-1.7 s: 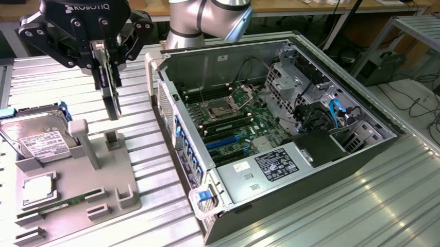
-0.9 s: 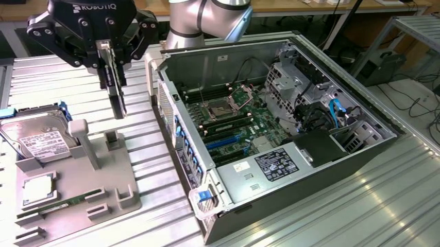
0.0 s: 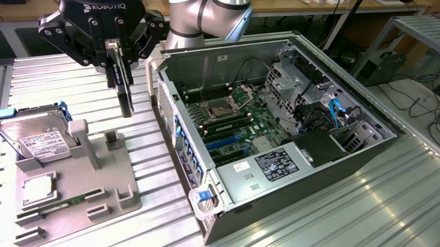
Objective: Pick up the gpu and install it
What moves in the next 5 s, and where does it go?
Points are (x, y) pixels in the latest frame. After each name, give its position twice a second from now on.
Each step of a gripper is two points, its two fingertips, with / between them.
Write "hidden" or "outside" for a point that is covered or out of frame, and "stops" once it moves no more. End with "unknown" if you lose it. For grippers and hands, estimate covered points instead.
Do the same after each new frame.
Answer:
black graphics card: (122, 81) (126, 81) (130, 80) (134, 79) (138, 79) (142, 78) (145, 78) (148, 77) (151, 77) (155, 77) (159, 77)
gripper: (127, 81)/(114, 84) (131, 81)/(118, 83) (134, 80)/(121, 82) (138, 80)/(125, 82) (141, 79)/(128, 81) (144, 79)/(131, 81) (147, 78)/(134, 80) (150, 78)/(137, 80) (152, 77)/(140, 79) (156, 77)/(144, 79) (160, 76)/(148, 78)

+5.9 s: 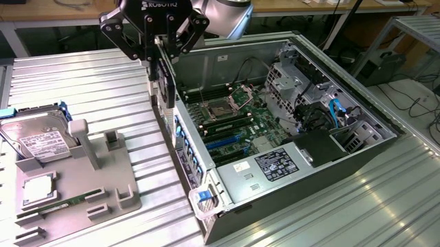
black graphics card: (166, 76) (169, 76) (173, 75) (176, 75) (178, 75) (181, 75) (185, 75) (188, 74) (192, 74) (195, 74) (199, 74)
gripper: (166, 75)/(154, 77) (168, 75)/(157, 77) (171, 74)/(160, 76) (173, 74)/(162, 76) (176, 74)/(164, 75) (178, 73)/(167, 75) (181, 73)/(170, 75) (183, 73)/(172, 74) (187, 72)/(176, 74) (191, 72)/(180, 73) (194, 71)/(184, 73)

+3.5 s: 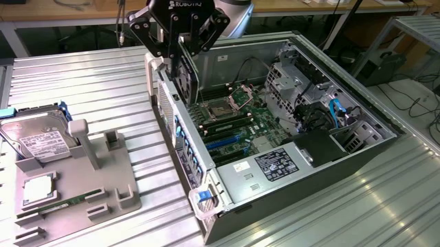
black graphics card: (188, 74) (192, 74) (195, 74) (199, 74) (202, 73) (206, 73) (210, 72) (215, 72) (219, 71) (222, 71) (224, 71)
gripper: (183, 73)/(172, 74) (187, 72)/(176, 74) (191, 72)/(180, 73) (194, 71)/(184, 73) (197, 71)/(187, 72) (201, 70)/(191, 72) (204, 70)/(194, 71) (208, 69)/(198, 71) (212, 69)/(202, 70) (215, 68)/(205, 70) (218, 68)/(208, 69)

